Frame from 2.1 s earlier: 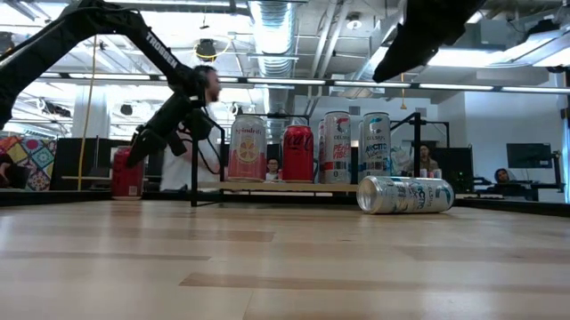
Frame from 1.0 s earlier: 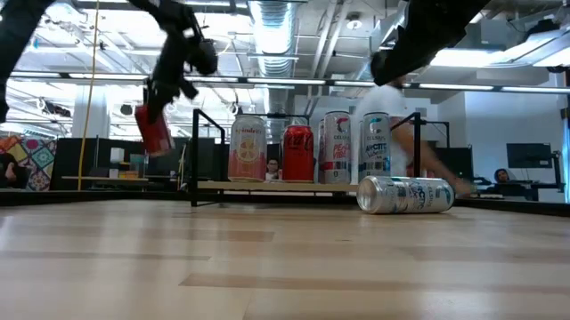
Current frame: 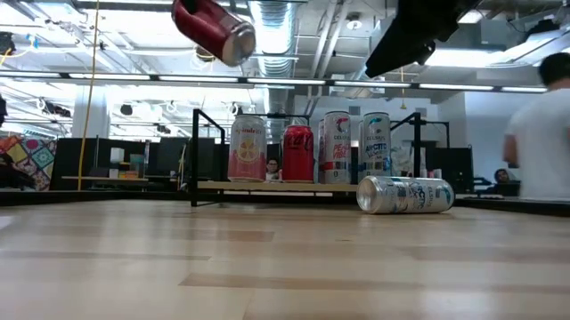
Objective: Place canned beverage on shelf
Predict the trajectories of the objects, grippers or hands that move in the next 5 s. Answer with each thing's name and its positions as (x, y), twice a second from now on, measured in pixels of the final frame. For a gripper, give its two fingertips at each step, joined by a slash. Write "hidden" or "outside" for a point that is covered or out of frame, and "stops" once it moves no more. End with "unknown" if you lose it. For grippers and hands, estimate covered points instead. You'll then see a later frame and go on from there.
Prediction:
red Coca-Cola can: (213, 28) (211, 79) (209, 131) (214, 161) (226, 161) stops
robot's left gripper: (203, 35)/(194, 15) (196, 122)/(173, 111) (193, 145)/(166, 135) (200, 144)/(166, 133) (214, 113)/(184, 99) (200, 50)/(181, 30) (183, 41)/(165, 23) (161, 65)/(140, 46) (159, 106)/(145, 96) stops
robot's right gripper: (362, 78)/(362, 84) (370, 72)/(369, 80) (374, 76)/(372, 83) (373, 77)/(371, 82) (372, 73)/(371, 79) (310, 52)/(312, 62) (233, 56)/(242, 65) (218, 50)/(238, 76) (220, 56)/(244, 83) (213, 89)/(247, 106) (201, 93)/(240, 112)

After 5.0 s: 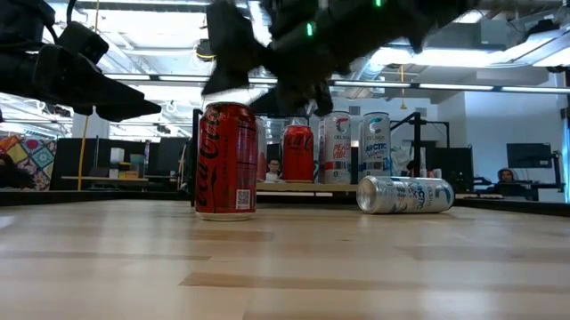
red Coca-Cola can: (226, 161) (224, 162) (228, 162) (256, 139) (292, 128) (293, 136) (294, 144) (295, 149) stops
robot's right gripper: (201, 93)/(240, 112) (196, 117)/(237, 133) (203, 113)/(236, 124) (226, 97)/(255, 107) (272, 90)/(290, 99) (271, 111)/(285, 116) (276, 116)/(288, 120) (279, 119)/(291, 124) stops

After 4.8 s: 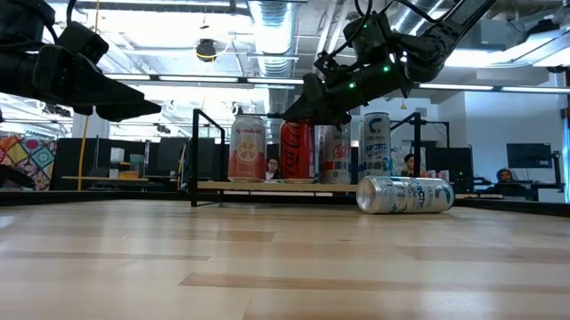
robot's right gripper: (280, 123)/(293, 128) (280, 123)/(293, 128) (279, 124)/(295, 130) (277, 108)/(292, 113) (279, 78)/(292, 93) (297, 126)/(306, 128) (302, 128)/(303, 128) (298, 148)/(298, 148) (300, 147)/(300, 147) (299, 139)/(299, 139) (379, 101)/(380, 101)

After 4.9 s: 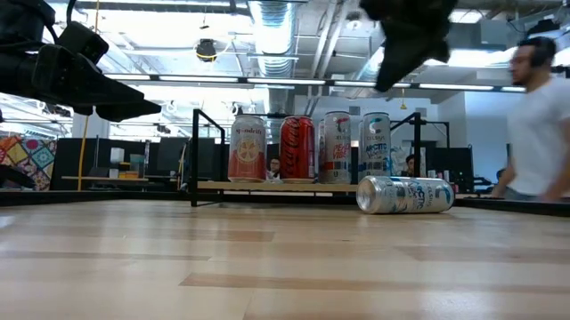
white and blue Celsius can: (406, 195) (406, 195) (406, 195) (406, 195) (406, 195) (406, 195) (406, 195) (404, 195) (393, 196) (340, 195) (288, 194)
robot's right gripper: (364, 104)/(364, 104) (396, 130)/(397, 130) (415, 114)/(416, 115) outside outside outside (420, 72)/(421, 72) (373, 164)/(374, 164) (366, 183)/(367, 183) (321, 139)/(322, 140) (260, 169)/(261, 169)

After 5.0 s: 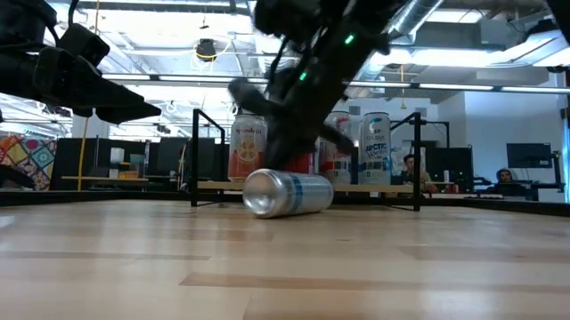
white and blue Celsius can: (288, 194) (335, 196) (348, 195) (353, 193) (329, 182) (300, 162) (258, 120) (242, 146) (245, 143) (260, 146) (262, 148)
robot's right gripper: (260, 169)/(261, 169) (308, 159)/(309, 159) (334, 152)/(347, 150) (326, 193)/(351, 192) (315, 213)/(341, 214) (277, 174)/(299, 176) (229, 112)/(256, 125) (213, 144)/(241, 152) (210, 140)/(245, 149) (212, 114)/(248, 121) (242, 31)/(277, 42)

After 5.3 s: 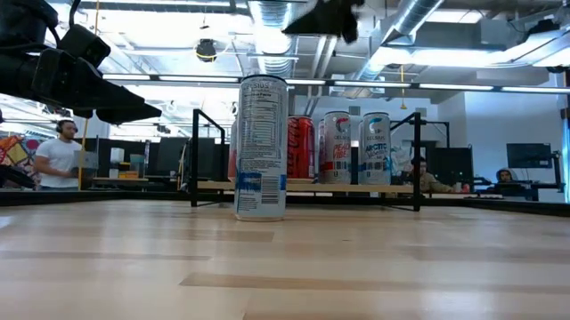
robot's right gripper: outside/(277, 33) (230, 60)/(257, 81) (236, 81)/(268, 96) (221, 90)/(256, 104) (226, 84)/(261, 93) (232, 47)/(270, 64) (262, 49)/(303, 66) (252, 72)/(293, 89) (243, 98)/(286, 109) (245, 108)/(286, 113) (237, 113)/(270, 113)

